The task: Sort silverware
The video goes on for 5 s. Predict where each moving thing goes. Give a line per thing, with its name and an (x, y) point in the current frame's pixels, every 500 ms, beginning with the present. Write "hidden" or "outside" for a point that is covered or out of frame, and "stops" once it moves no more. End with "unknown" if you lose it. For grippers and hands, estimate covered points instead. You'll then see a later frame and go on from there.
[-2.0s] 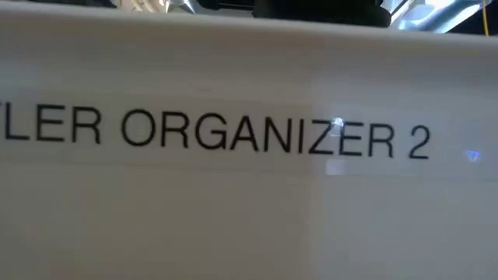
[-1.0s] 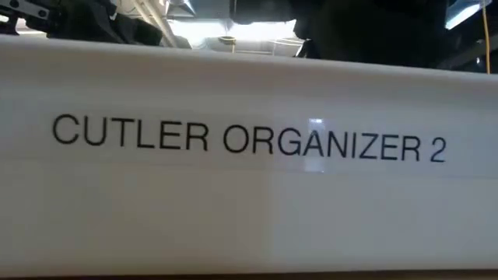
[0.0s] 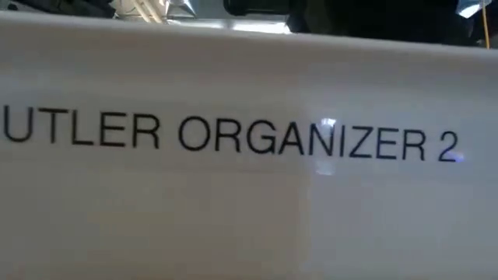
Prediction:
white cutlery organizer: (244, 156) (244, 158) (244, 158) (244, 157) (244, 157) (245, 156) (245, 155) (245, 156) (245, 156) (237, 142) (249, 143)

